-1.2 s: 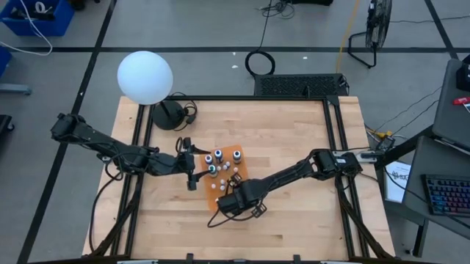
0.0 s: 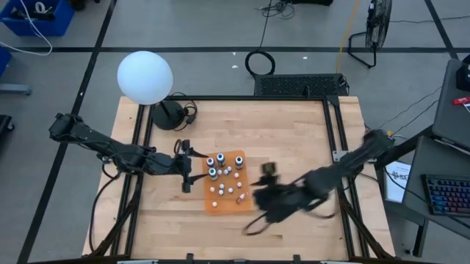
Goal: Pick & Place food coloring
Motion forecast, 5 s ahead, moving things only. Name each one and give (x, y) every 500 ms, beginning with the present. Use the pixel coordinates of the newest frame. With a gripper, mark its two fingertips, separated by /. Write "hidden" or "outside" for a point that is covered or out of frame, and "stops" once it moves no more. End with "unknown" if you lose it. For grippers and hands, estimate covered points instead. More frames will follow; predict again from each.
robot's left gripper: (210, 157)/(211, 173) (190, 143)/(191, 158) (184, 144)/(184, 158) stops
robot's right gripper: (250, 194)/(249, 185) (283, 158)/(283, 151) (286, 145)/(287, 140) (295, 135)/(297, 130) (298, 132)/(300, 127) stops

